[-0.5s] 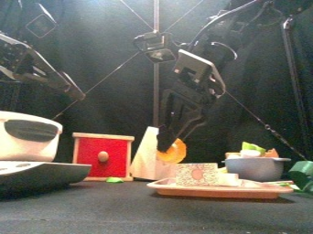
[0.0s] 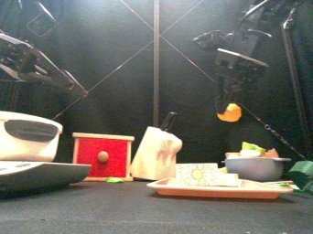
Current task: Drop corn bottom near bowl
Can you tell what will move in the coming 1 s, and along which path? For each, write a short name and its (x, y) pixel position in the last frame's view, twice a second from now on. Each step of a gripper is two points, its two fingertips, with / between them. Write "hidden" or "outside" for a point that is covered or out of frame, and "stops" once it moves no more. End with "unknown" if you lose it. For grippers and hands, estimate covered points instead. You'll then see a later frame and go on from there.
orange toy corn piece: (230, 113) (291, 143) (308, 159)
right gripper: (219, 114)/(228, 108) (278, 144)/(287, 137) (295, 161)/(304, 155)

